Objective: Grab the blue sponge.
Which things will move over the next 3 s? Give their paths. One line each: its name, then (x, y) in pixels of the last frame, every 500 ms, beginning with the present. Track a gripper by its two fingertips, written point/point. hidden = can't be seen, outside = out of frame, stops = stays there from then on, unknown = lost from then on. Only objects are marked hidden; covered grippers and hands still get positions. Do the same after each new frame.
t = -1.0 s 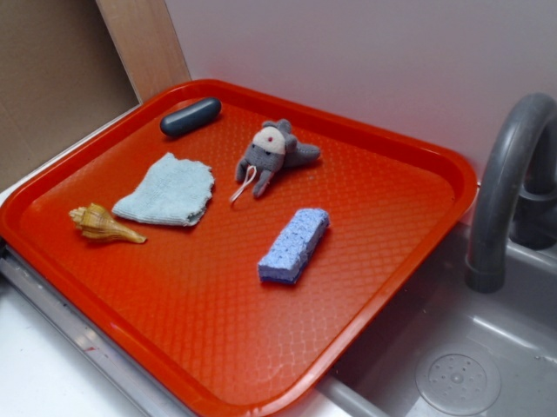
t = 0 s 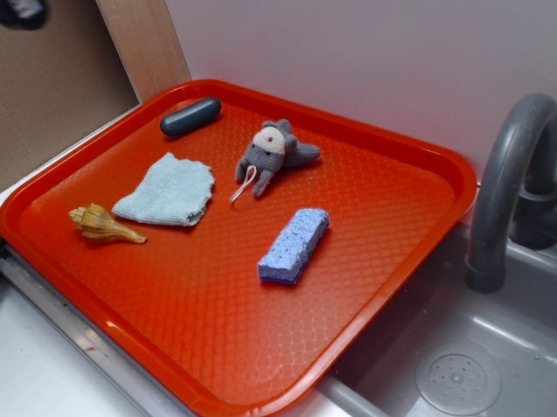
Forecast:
blue sponge: (294, 246) (294, 246) (294, 246) (295, 246) (301, 248) (264, 233) (161, 89)
robot's right gripper: outside/(33, 28) (127, 78)/(183, 83) (219, 166)/(287, 184) (264, 217)/(327, 237) (306, 242)/(365, 266) (287, 249)/(322, 269) (205, 84)/(226, 89)

